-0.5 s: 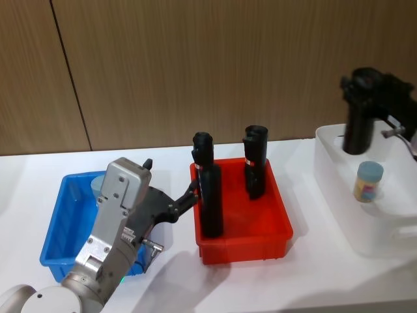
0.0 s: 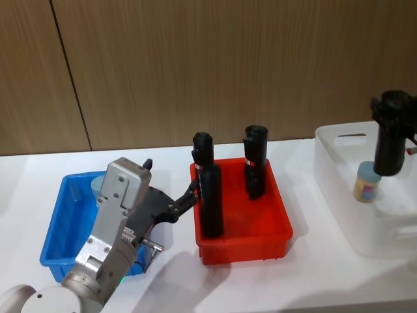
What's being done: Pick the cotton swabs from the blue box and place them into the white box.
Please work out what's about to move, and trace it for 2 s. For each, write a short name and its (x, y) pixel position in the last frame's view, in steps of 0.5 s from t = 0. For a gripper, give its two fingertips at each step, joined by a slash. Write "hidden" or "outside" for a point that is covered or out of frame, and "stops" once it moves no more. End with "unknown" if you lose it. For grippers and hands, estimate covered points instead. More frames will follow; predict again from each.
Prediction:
black folded umbrella: (392, 134) (395, 158) (385, 185) (367, 187) (350, 190)
robot's right gripper: (374, 99)/(396, 93) (381, 119)/(404, 114) (376, 125)/(414, 117) (377, 123)/(415, 115) (377, 122)/(416, 114)

